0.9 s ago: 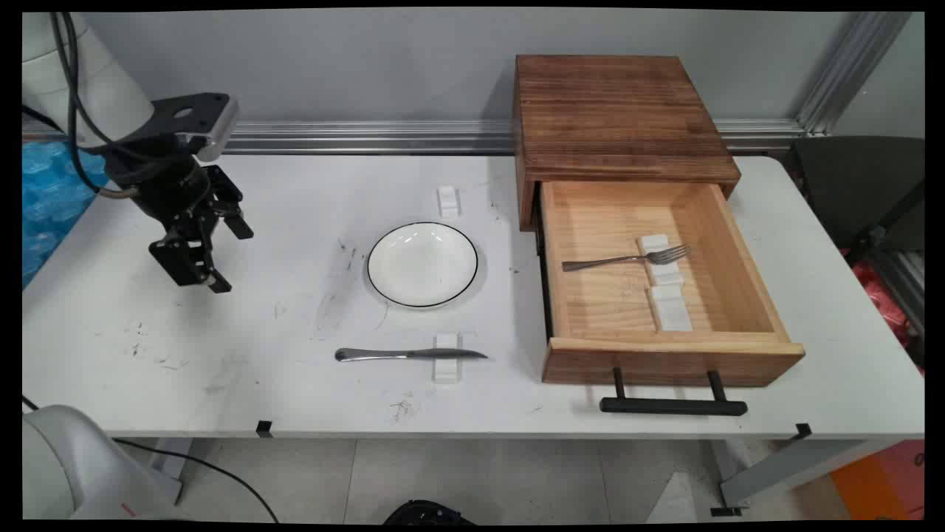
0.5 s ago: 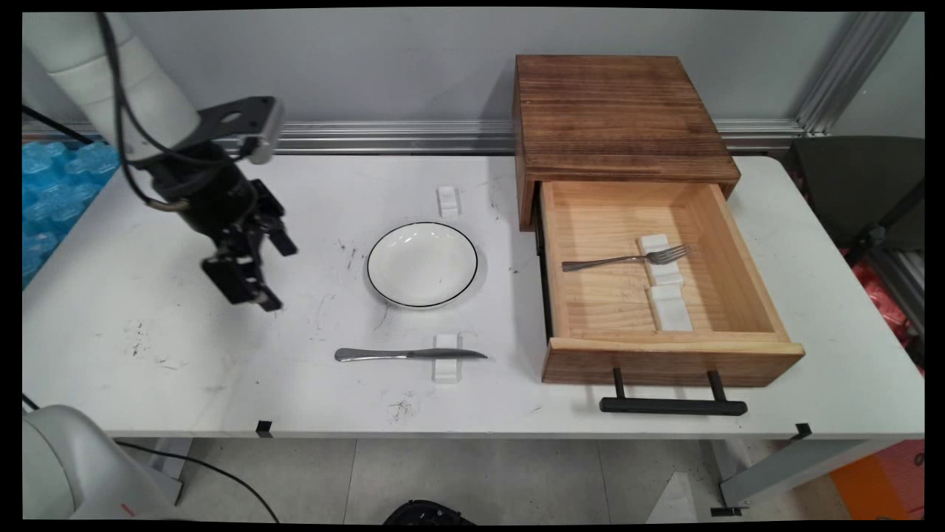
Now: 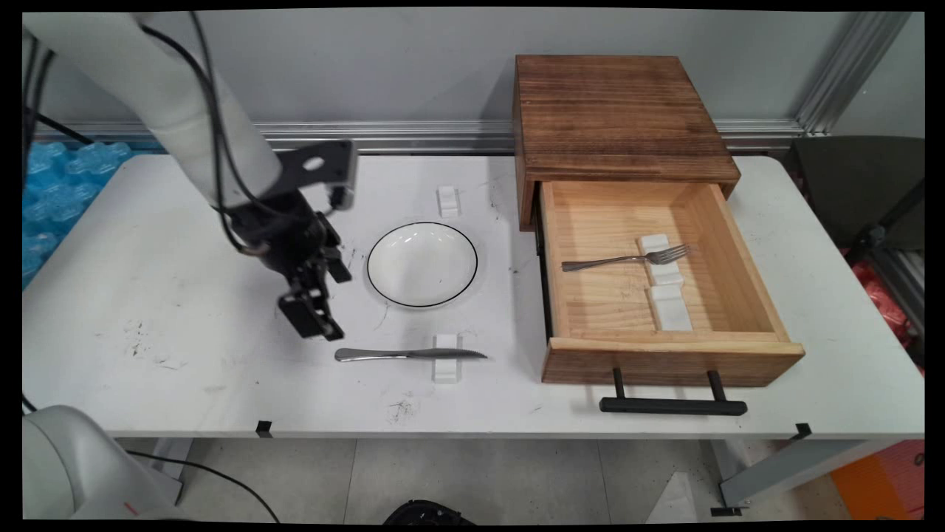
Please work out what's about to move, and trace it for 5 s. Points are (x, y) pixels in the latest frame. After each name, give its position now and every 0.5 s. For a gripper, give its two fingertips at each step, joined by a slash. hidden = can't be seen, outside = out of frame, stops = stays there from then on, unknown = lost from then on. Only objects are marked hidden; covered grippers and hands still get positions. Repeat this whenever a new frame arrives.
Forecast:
silver table knife: (411, 355) (411, 355) (411, 355) (411, 355) (411, 355) (411, 355) (411, 353) (407, 349) (427, 322) (458, 285) (489, 248)
robot gripper: (335, 337)/(345, 279) (375, 362)/(383, 307) (388, 378)/(391, 324) (388, 391)/(390, 335) (386, 392)/(389, 339) (389, 385)/(390, 341) (390, 366)/(390, 348) (386, 356)/(386, 347) (404, 331)/(404, 322) (435, 296)/(433, 286) (466, 261)/(463, 250)

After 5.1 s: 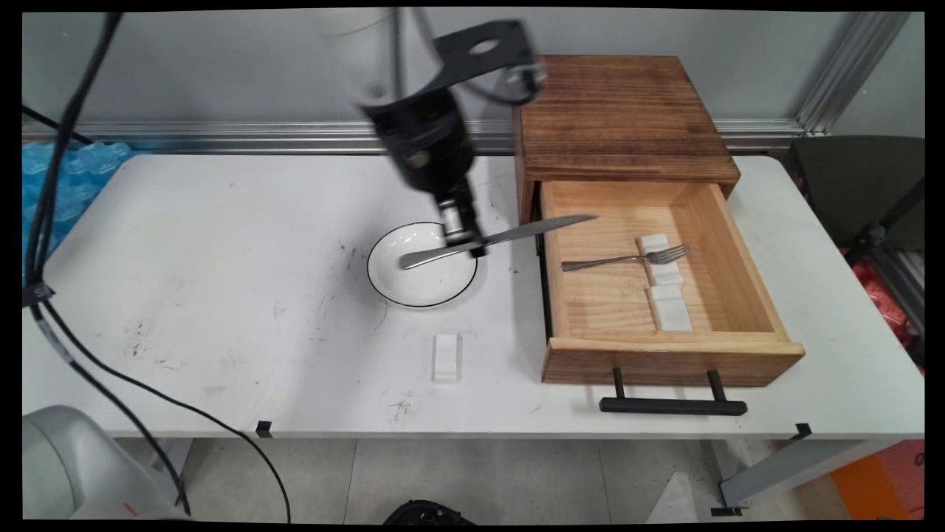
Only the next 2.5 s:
silver table knife: (498, 238) (603, 229) (656, 254) (661, 278) (656, 294) (654, 300)
robot gripper: (474, 251)/(471, 241) (590, 240)/(587, 231) (653, 262)/(650, 252) (660, 285)/(657, 275) (654, 300)/(652, 291) (651, 306)/(649, 297)

